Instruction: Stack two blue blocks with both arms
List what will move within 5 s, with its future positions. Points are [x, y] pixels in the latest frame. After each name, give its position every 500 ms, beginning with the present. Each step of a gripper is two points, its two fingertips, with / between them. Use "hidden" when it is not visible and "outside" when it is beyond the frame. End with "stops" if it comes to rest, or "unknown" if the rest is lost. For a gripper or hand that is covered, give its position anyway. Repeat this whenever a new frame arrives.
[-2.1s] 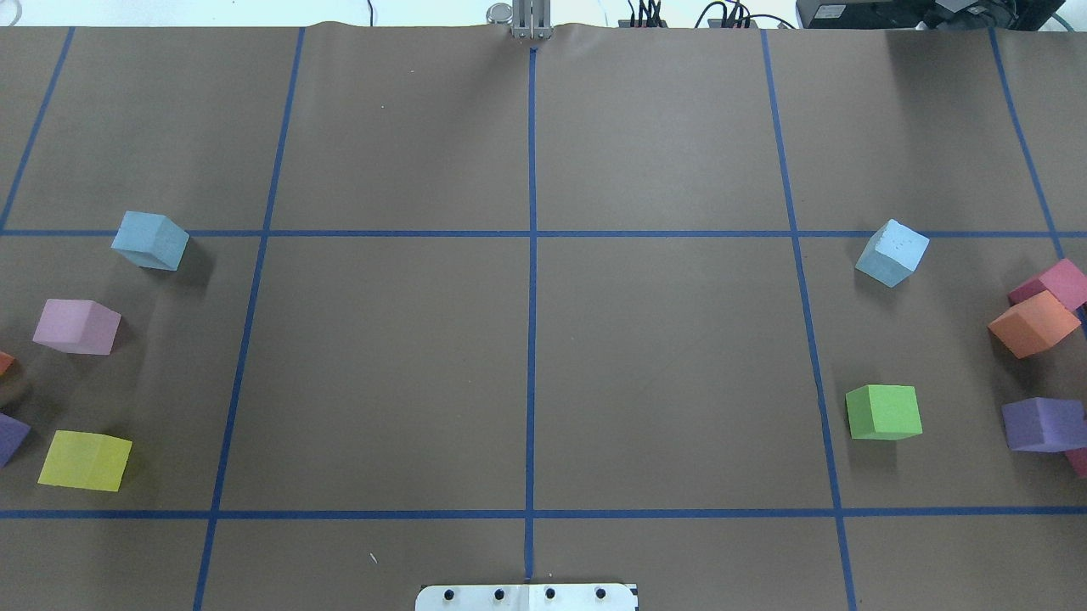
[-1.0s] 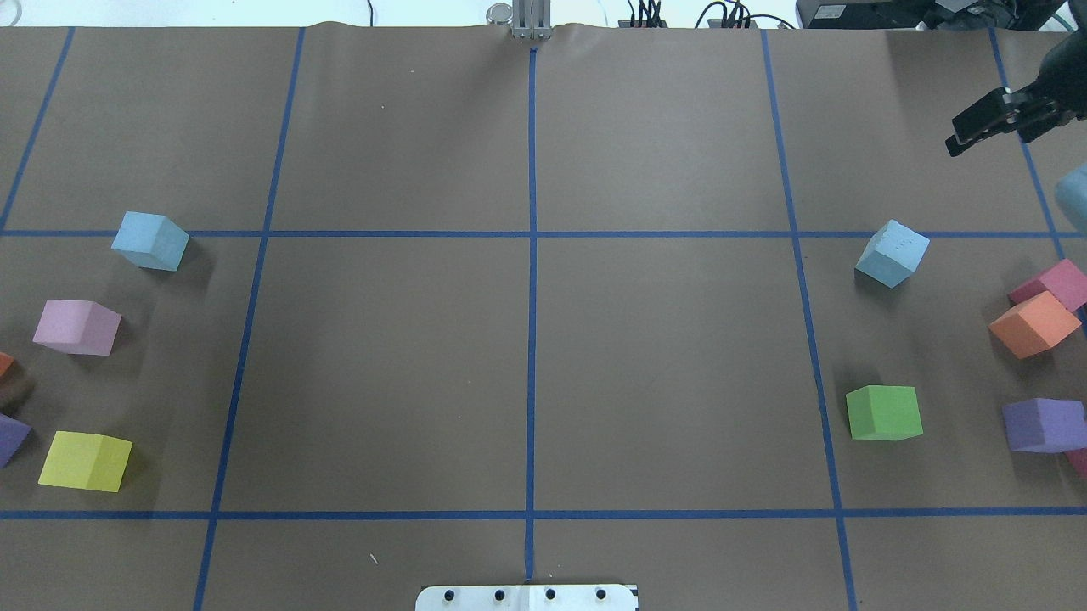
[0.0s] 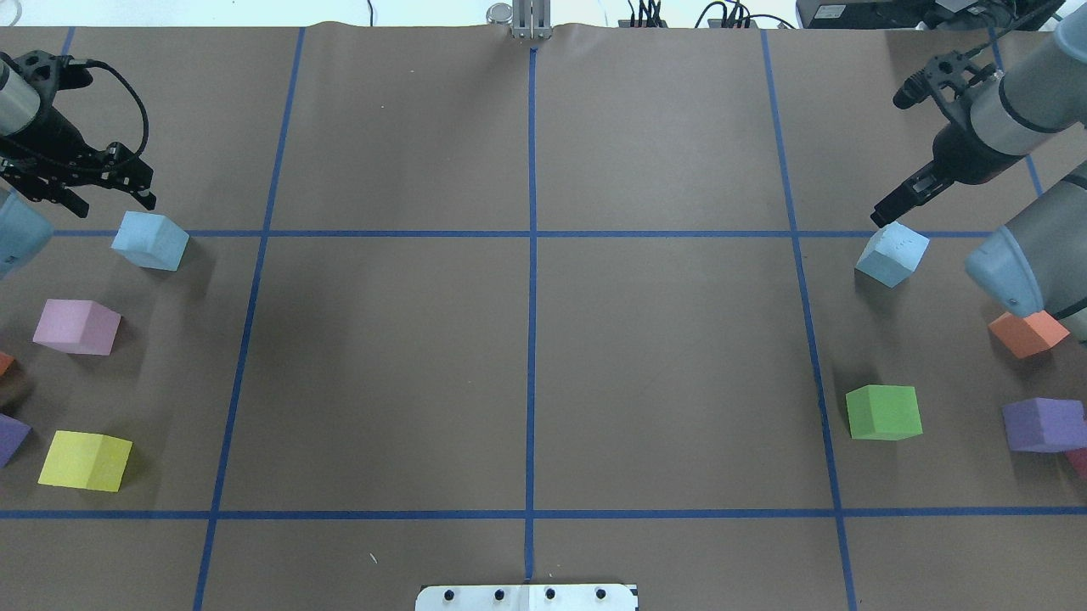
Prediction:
light blue block: [149, 241] [149, 241] [149, 241] [149, 241] [149, 241] [154, 242] [163, 243] [165, 242] [175, 216] [210, 174] [285, 170]
light blue block: [892, 253] [892, 253] [892, 253] [892, 253] [890, 253] [888, 254] [886, 256] [882, 253] [838, 235] [736, 225] [623, 253]
robot's left gripper: [87, 212]/[150, 206] [102, 220]/[163, 216] [115, 227]/[175, 225] [119, 230]/[180, 228] [120, 230]/[180, 229] [130, 233]/[187, 232] [141, 236]/[186, 236] [149, 233]/[180, 233] [154, 200]/[186, 199] [199, 162]/[234, 156] [293, 173]/[327, 161]
robot's right gripper: [878, 221]/[925, 189] [868, 238]/[909, 205] [865, 249]/[903, 214] [867, 258]/[903, 222] [876, 269]/[911, 233] [876, 274]/[906, 242] [875, 271]/[897, 248] [867, 266]/[888, 244] [828, 229]/[855, 209] [684, 233]/[721, 224] [572, 256]/[612, 255]

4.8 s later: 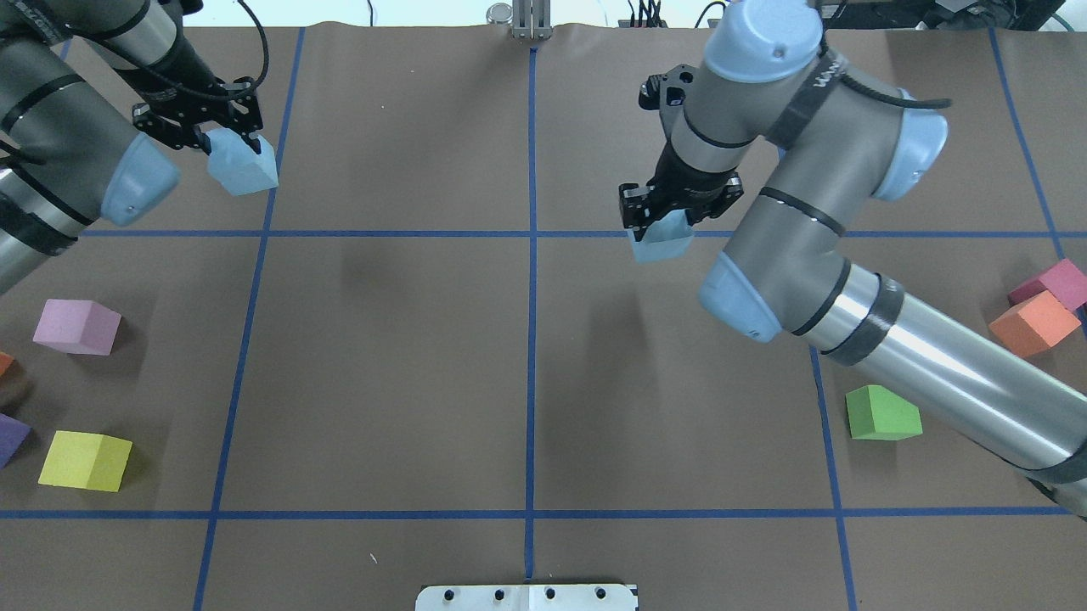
light blue block: [241, 161] [344, 182] [395, 191] [412, 196] [421, 197] [444, 213] [469, 237] [486, 258] [503, 280] [513, 291] [517, 292]
light blue block: [659, 234] [575, 278] [536, 299] [529, 304] stops
robot's left gripper: [248, 162]/[282, 153] [341, 185]/[374, 172] [378, 190]/[410, 177] [393, 195]/[426, 182] [402, 197]/[435, 184] [425, 213]/[458, 201] [469, 246]/[503, 239] [496, 263]/[529, 258] [499, 275]/[532, 270] [487, 288]/[526, 282] [494, 288]/[534, 281]
robot's right gripper: [610, 242]/[650, 239] [541, 280]/[582, 281] [517, 301]/[555, 305] [512, 305]/[551, 308] [492, 296]/[555, 302] [564, 268]/[629, 270] [620, 243]/[684, 241] [636, 236]/[700, 233] stops

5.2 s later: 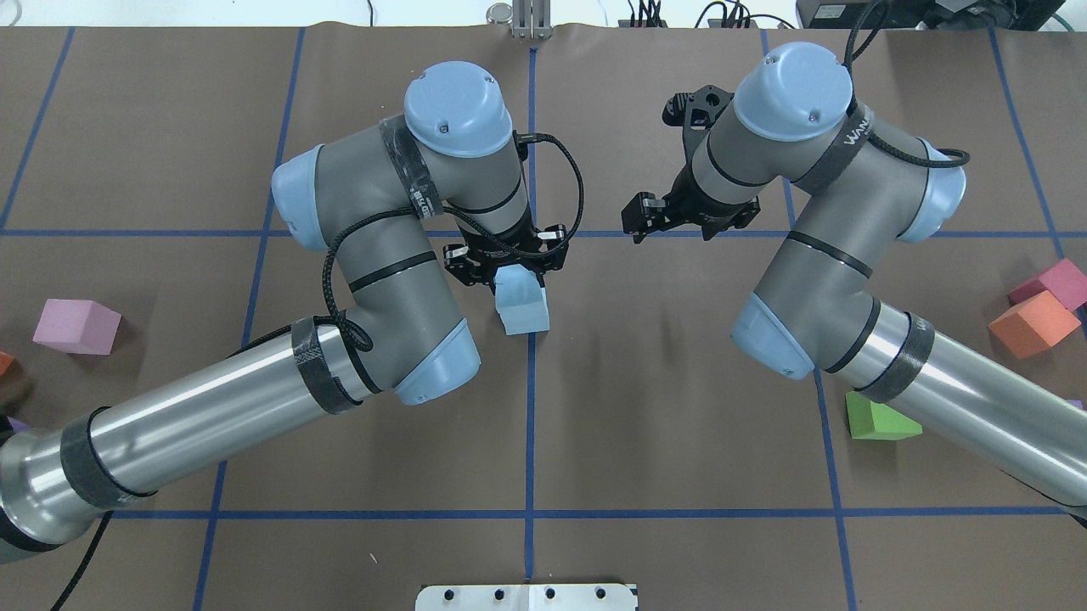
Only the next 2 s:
robot's left gripper: [497, 287]/[537, 280] [490, 285]/[546, 276] [470, 259]/[537, 246] [280, 162]/[351, 160] outside
robot's right gripper: [639, 238]/[702, 235] [639, 238]/[702, 235] [658, 206]/[722, 205] [852, 113]/[921, 115] [1068, 111]/outside

